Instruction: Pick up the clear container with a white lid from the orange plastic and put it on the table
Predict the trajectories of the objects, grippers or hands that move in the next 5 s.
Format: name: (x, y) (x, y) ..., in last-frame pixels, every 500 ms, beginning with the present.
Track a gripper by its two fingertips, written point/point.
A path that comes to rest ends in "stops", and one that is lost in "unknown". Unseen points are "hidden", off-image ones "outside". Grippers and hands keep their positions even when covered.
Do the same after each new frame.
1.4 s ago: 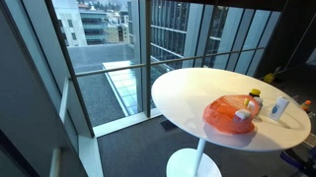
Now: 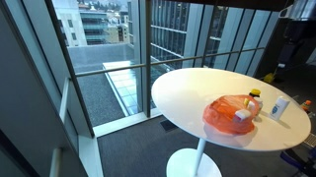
clear container with white lid: (239, 119) (239, 119) (239, 119) (239, 119) (239, 119) (239, 119) (239, 121) (241, 117) (244, 105) (254, 93) (273, 89)
gripper: (289, 68)/(281, 74) (265, 79)/(255, 86) (263, 80)/(253, 87) (246, 90)/(238, 98) (241, 103)/(233, 111) (242, 111)/(234, 120) (241, 115)/(234, 123) (241, 114)/(235, 121) (243, 103)/(237, 109) (253, 88)/(246, 92) (274, 83)/(267, 87)

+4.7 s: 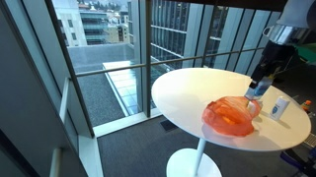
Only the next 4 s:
clear container with white lid: (259, 88) (280, 90) (284, 100) (279, 111) (273, 114) (268, 115) (265, 116) stops
gripper: (260, 84)/(252, 88) (281, 85)/(273, 88) (285, 95)/(278, 99) (280, 106)/(272, 111) (271, 110)/(265, 114) (268, 111)/(261, 115) (267, 107)/(259, 113) (270, 103)/(261, 108) (282, 96)/(274, 102)

